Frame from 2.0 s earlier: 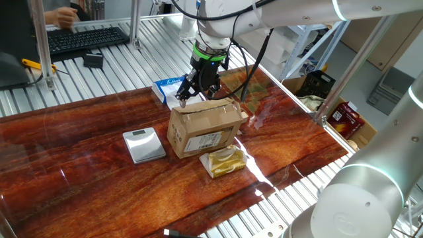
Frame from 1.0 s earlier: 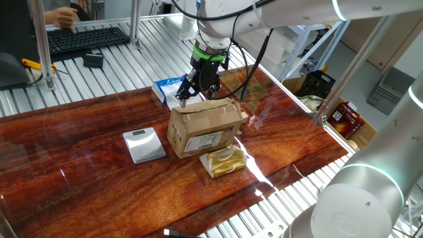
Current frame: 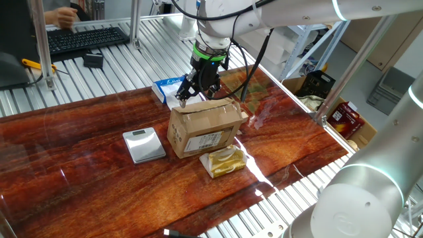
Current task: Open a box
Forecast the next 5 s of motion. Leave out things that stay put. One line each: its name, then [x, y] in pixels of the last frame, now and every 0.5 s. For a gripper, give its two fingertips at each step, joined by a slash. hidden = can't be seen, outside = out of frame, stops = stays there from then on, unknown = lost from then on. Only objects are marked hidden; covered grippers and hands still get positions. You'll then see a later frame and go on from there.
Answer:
gripper: [182, 106]/[208, 99] [182, 106]/[208, 99] [187, 108]/[204, 104] [192, 107]/[197, 106] [195, 107]/[195, 107] [199, 107]/[199, 107] [202, 109]/[202, 109] [201, 109]/[201, 109] [199, 112]/[199, 112] [197, 115]/[197, 115] [196, 115]/[196, 115]

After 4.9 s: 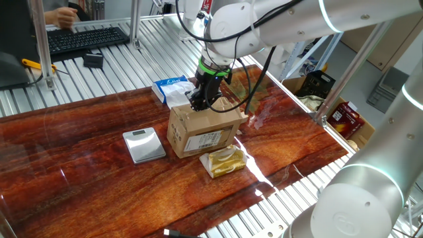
gripper: [196, 116]/[196, 116] [197, 115]/[197, 115] [199, 112]/[199, 112] [201, 110]/[201, 110] [205, 113]/[205, 113] stops

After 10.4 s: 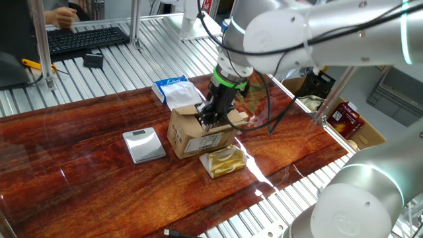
gripper: [204, 130]/[204, 130] [204, 134]/[204, 134] [204, 135]/[204, 135] [203, 138]/[203, 138] [203, 138]/[203, 138] [203, 137]/[203, 137] [203, 129]/[203, 129] [203, 120]/[203, 120] stops

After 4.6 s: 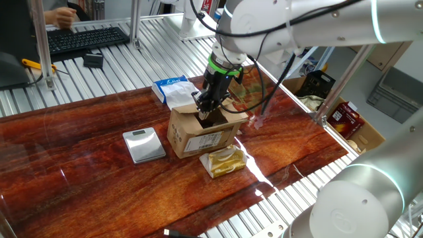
gripper: [201, 118]/[201, 118] [201, 118]/[201, 118] [201, 117]/[201, 117] [201, 117]/[201, 117] [201, 117]/[201, 117] [202, 118]/[202, 118] [200, 117]/[200, 117] [195, 111]/[195, 111] [193, 102]/[193, 102] [190, 94]/[190, 94] [185, 90]/[185, 90]

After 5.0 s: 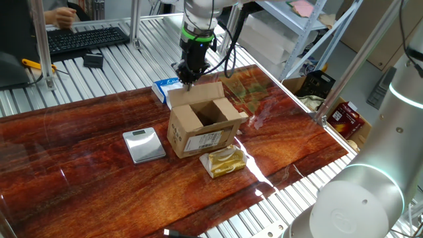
gripper: [185, 90]/[185, 90] [183, 93]/[183, 93] [182, 99]/[182, 99] [181, 102]/[181, 102] [181, 103]/[181, 103] [181, 103]/[181, 103] [180, 95]/[180, 95] [182, 89]/[182, 89] [188, 93]/[188, 93] [195, 98]/[195, 98] [200, 102]/[200, 102]

